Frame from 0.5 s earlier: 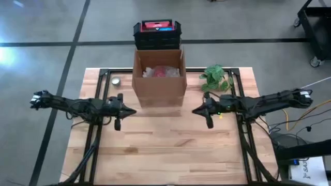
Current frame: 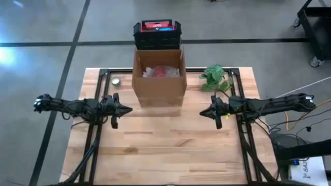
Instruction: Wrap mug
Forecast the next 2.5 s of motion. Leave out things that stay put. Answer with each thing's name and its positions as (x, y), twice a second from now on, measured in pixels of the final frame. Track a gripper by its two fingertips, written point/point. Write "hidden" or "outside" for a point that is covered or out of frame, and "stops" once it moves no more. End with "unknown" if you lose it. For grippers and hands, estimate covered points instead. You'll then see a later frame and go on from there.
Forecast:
left gripper: (132, 108)/(132, 110) (132, 108)/(132, 109) (131, 108)/(131, 109) (131, 114)/(131, 115) stops
right gripper: (200, 113)/(200, 114) (206, 109)/(206, 110) stops

